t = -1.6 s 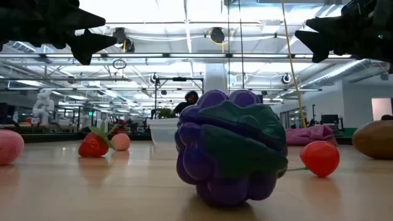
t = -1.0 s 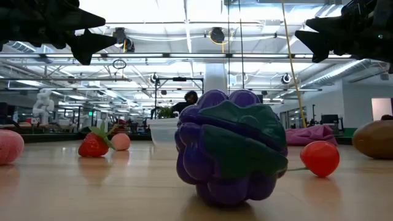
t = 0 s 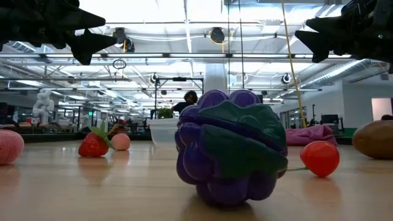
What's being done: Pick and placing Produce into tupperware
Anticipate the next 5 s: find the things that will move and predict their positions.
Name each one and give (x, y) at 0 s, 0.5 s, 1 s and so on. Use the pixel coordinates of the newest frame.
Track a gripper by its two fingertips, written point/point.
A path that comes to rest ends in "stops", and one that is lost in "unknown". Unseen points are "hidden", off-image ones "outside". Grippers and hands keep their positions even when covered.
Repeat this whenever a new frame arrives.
robot's left gripper: (117, 39)/(105, 20) (117, 39)/(105, 20) (118, 38)/(106, 20) (118, 35)/(107, 16) (122, 2)/outside outside outside outside stops
robot's right gripper: (304, 33)/(294, 42) (304, 32)/(294, 42) (308, 20)/(296, 34) (310, 12)/(298, 27) outside outside outside/(281, 9) (300, 54)/(293, 64) (309, 67)/(307, 76) (313, 55)/(311, 71) (358, 38)/(342, 63)

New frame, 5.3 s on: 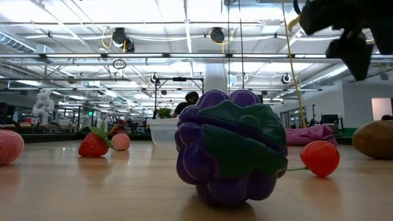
brown potato: (380, 139) (380, 139) (380, 139) (380, 139) (380, 139) (377, 139) (376, 139) (375, 138) (338, 110) (246, 59) (205, 50)
robot's right gripper: (388, 59)/(364, 82) (384, 87)/(357, 108) (389, 102)/(358, 119) outside/(365, 138) outside/(364, 142) outside/(366, 150) (388, 146)/(365, 149) (385, 146)/(363, 149) (345, 116)/(328, 126) (230, 48)/(226, 60) (199, 46)/(200, 55)

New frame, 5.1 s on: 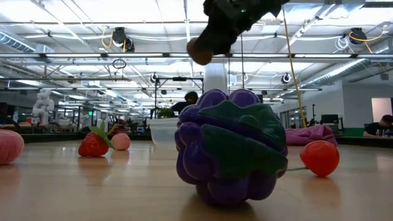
brown potato: (200, 51) (194, 82) (193, 107) hidden hidden hidden hidden hidden hidden hidden hidden
robot's left gripper: outside (111, 9)/outside (110, 12)/(113, 4) (110, 13)/(112, 5) (110, 13)/(112, 5) (110, 13)/(112, 5) (110, 13)/(112, 5) (111, 15)/(113, 5) (121, 79)/(123, 70) (128, 117)/(133, 111) (120, 138)/(126, 137)
robot's right gripper: (192, 47)/(194, 55) (190, 84)/(193, 90) (190, 111)/(193, 114) (193, 120)/(196, 123) (197, 127)/(200, 130) (196, 127)/(198, 129) (194, 125)/(197, 128) (199, 75)/(200, 86) (226, 5)/(222, 27) outside/(228, 10) outside/(228, 10)

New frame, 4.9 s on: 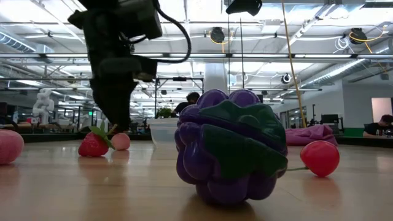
small pink peach: (120, 142) (120, 142) (119, 142) (120, 142) (127, 129) (155, 81) (171, 85) (181, 110) (176, 119) (168, 133) (174, 139)
robot's left gripper: (123, 134)/(128, 133) (122, 144)/(127, 143) (119, 144)/(123, 143) (121, 144)/(123, 143) (128, 129)/(130, 127) (155, 83)/(157, 81) (174, 85)/(177, 83) (180, 114)/(182, 113) (177, 119)/(179, 119) (168, 130)/(172, 129) (177, 118)/(182, 115)
robot's right gripper: outside/(228, 10) outside/(228, 9) outside/(227, 9) outside/(221, 3) outside/(220, 1) outside outside outside outside/(238, 1) stops

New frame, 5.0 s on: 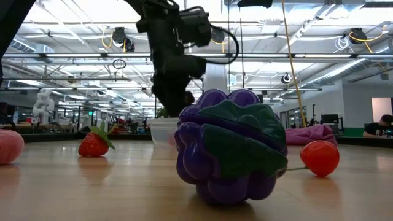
red strawberry with green leaves: (95, 143) (95, 143) (95, 143) (95, 143) (79, 142) (58, 144) (59, 144) stops
robot's left gripper: (177, 118)/(182, 115) (148, 61)/(153, 48) (123, 78)/(130, 69) (105, 108)/(108, 107) (90, 140)/(91, 142) (88, 148)/(89, 152) (86, 116)/(90, 110) (65, 118)/(70, 107) (58, 141)/(64, 138) (61, 141)/(66, 137) (57, 160)/(60, 162)

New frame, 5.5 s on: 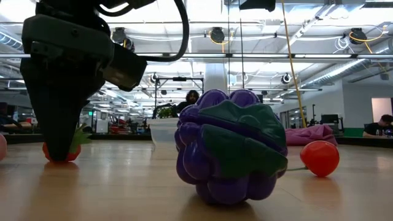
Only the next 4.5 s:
red strawberry with green leaves: (63, 145) (64, 145) (65, 146) (66, 147) (83, 121) (100, 95) (129, 97) (161, 107) (172, 115) (173, 116)
robot's left gripper: (62, 162)/(64, 164) (64, 162)/(66, 164) (74, 159)/(78, 161) (69, 159)/(72, 160) (70, 158)/(72, 159) (96, 108)/(101, 102) (157, 81)/(163, 75) (170, 108)/(175, 105) (175, 124)/(181, 122) (177, 124)/(183, 121)
robot's right gripper: outside/(239, 4) outside/(239, 3) outside/(239, 3) outside/(239, 3) outside/(239, 3) outside/(238, 2) outside outside stops

